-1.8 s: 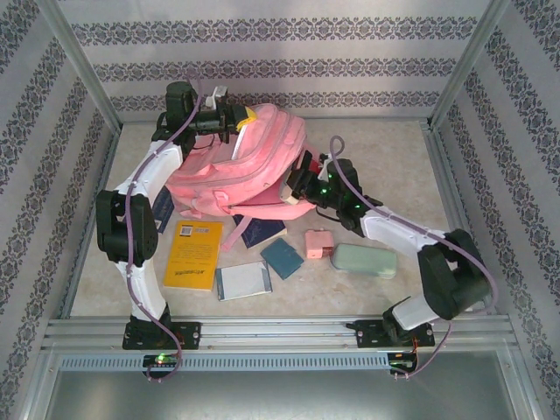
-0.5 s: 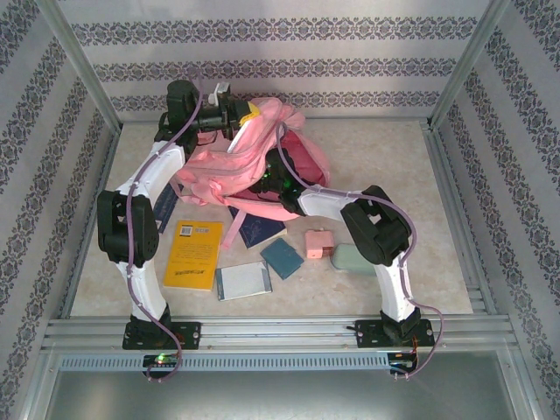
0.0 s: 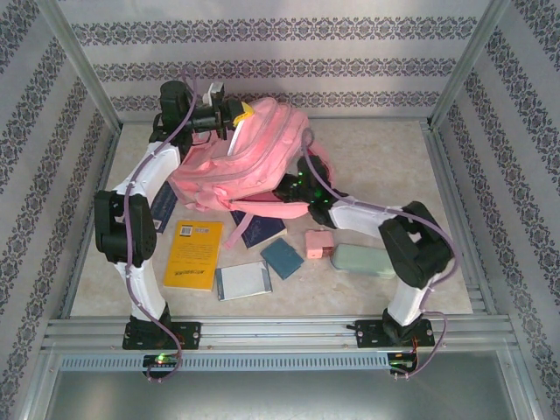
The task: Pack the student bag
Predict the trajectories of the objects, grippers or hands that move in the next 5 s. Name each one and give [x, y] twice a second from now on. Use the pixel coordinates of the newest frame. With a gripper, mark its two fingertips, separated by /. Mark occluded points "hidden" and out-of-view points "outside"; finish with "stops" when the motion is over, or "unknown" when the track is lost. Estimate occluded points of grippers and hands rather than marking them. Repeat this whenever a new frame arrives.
small pink box: [318, 244] [318, 244] [318, 244] [318, 244] [318, 244] [319, 240] [322, 229] [324, 217] [302, 184] hidden hidden
robot's right gripper: [251, 169]/[262, 179] [294, 168]/[301, 175] [303, 211]/[324, 212] [306, 246]/[337, 243] [308, 244]/[339, 243] [305, 245]/[335, 243] [307, 242]/[332, 242] [319, 221]/[343, 224] [295, 175]/[317, 181] [263, 165]/[280, 174] [237, 151]/[254, 166]

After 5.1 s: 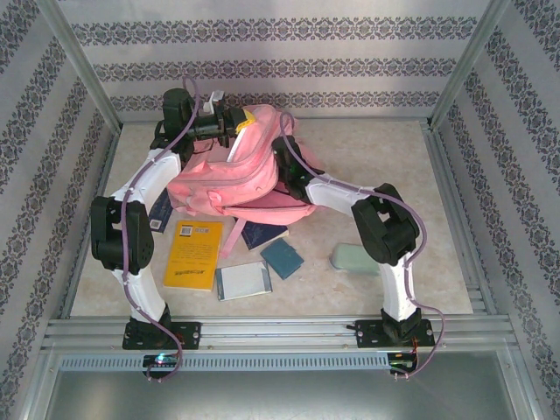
pink backpack: [243, 170] [248, 173] [252, 176] [253, 177] [253, 177] [254, 178] [254, 178] [254, 178] [254, 178] [253, 176] [252, 173]
mint green pencil case: [364, 261] [364, 261] [364, 261] [364, 261] [364, 261] [364, 259] [361, 251] [358, 245] [358, 246] [354, 234] [342, 201]
navy blue book: [260, 225] [266, 230] [271, 234] stops
robot's left gripper: [255, 119]/[255, 119] [257, 121]/[257, 121] [262, 126]/[262, 126] [261, 127]/[261, 127] [261, 129]/[261, 129] [261, 131]/[261, 131] [261, 131]/[261, 131] [261, 131]/[261, 131] [261, 131]/[261, 131] [261, 132]/[261, 131] [260, 122]/[260, 122]
robot's right gripper: [238, 152]/[256, 166] [262, 165]/[287, 174] [293, 185]/[321, 188] [318, 213]/[353, 209] [354, 236]/[379, 259] [357, 248]/[375, 276] [365, 233]/[380, 260] [354, 230]/[374, 254] [346, 237]/[366, 259] [352, 230]/[369, 248] [332, 189]/[349, 201]

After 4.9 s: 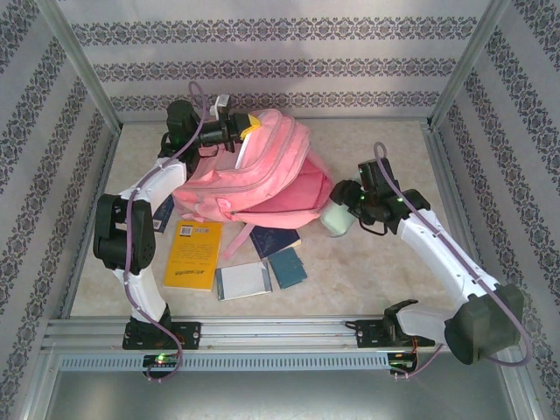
mint green pencil case: [346, 208] [323, 181] [297, 180] hidden hidden hidden hidden hidden hidden hidden hidden
robot's left gripper: [260, 124]/[260, 124] [261, 122]/[261, 122] [269, 119]/[269, 118] [272, 118]/[272, 118] [271, 117]/[271, 117] [270, 109]/[270, 108] [271, 114]/[271, 114] [286, 153]/[287, 152] [264, 173]/[270, 168] [272, 263]/[274, 261] [273, 266]/[273, 265]
robot's right gripper: [337, 196]/[355, 209] [313, 173]/[328, 184] [280, 167]/[291, 180] [249, 160]/[263, 178] [261, 161]/[277, 178] [291, 159]/[308, 173] [304, 213]/[327, 215] [305, 243]/[326, 243] [304, 258]/[319, 260] [297, 264]/[309, 268] [291, 258]/[301, 262]

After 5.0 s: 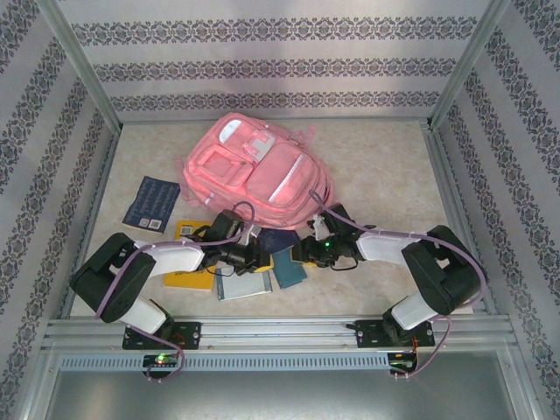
small teal notebook: [287, 268] [290, 258] [293, 249] [297, 240] [300, 232] [302, 228] [308, 226] [321, 230] [334, 234] [335, 235] [338, 230]
robot's left gripper: [273, 266]/[273, 265] [274, 268]/[274, 268] [266, 255]/[275, 249] [281, 237]/[288, 230] [294, 225]/[295, 223] [296, 221]/[296, 220] [294, 226]/[298, 219] [285, 175]/[298, 173] [284, 177]/[293, 177] [289, 182]/[295, 181] [293, 171]/[293, 171]
robot's right gripper: [291, 258]/[301, 262] [286, 258]/[290, 260] [299, 246]/[300, 247] [306, 232]/[306, 233] [309, 225]/[311, 230] [305, 228]/[306, 233] [311, 227]/[311, 229] [336, 235]/[337, 236] stops

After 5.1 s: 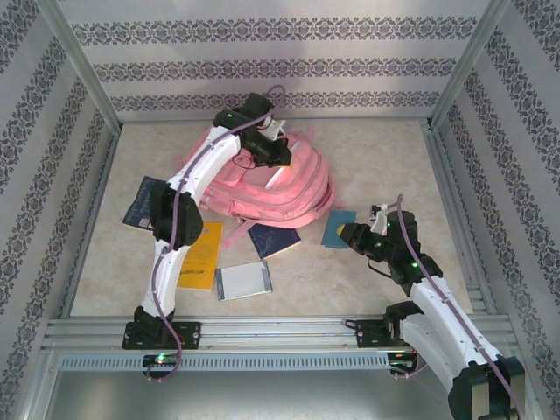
pink backpack: [257, 173] [256, 171] [255, 169] [253, 166] [250, 163] [250, 164] [254, 168] [258, 172] stops
robot's left gripper: [289, 165]/[289, 165] [263, 140]/[263, 140] [264, 133]/[264, 133] [266, 129]/[266, 129] [261, 125]/[261, 125] [260, 126]/[261, 125] [277, 139]/[278, 138] [283, 184]/[291, 176] [234, 233]/[246, 227] [211, 292]/[226, 283] [215, 292]/[229, 283]
robot's right gripper: [339, 230]/[341, 232] [332, 206]/[334, 208] [299, 176]/[301, 178] [263, 163]/[264, 165] [242, 150]/[252, 163] [268, 155]/[283, 169] [324, 176]/[338, 190] [314, 214]/[332, 218] [281, 267]/[297, 264] [262, 276]/[274, 274] [263, 277]/[273, 276]

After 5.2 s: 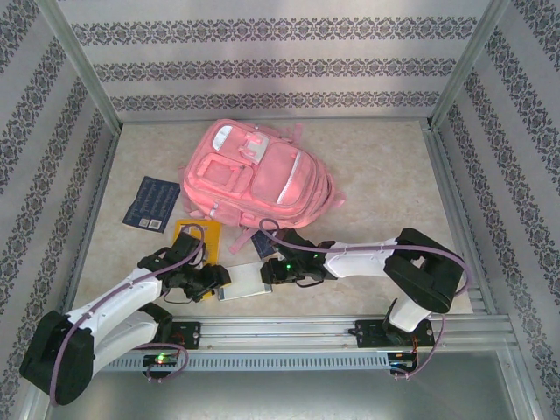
white notepad with grey edges: [243, 280] [244, 280] [245, 280] [245, 273] [248, 269] [258, 258] [268, 244] [276, 237] [299, 236] [335, 234] [344, 235]
robot's left gripper: [215, 292]/[229, 284] [217, 292]/[229, 287] [221, 290]/[231, 286] [225, 285]/[232, 280] [240, 271]/[244, 268] [244, 260]/[246, 259] [257, 242]/[258, 241] [263, 242]/[263, 241] [261, 241]/[268, 236] [279, 185]/[294, 185] [289, 169]/[303, 170]
robot's right gripper: [263, 278]/[272, 277] [265, 277]/[271, 277] [265, 276]/[271, 277] [266, 275]/[272, 276] [266, 271]/[273, 272] [285, 245]/[302, 249] [292, 241]/[302, 247] [292, 239]/[296, 242] [311, 235]/[312, 236] [350, 239]/[353, 240] [355, 238]/[358, 239]

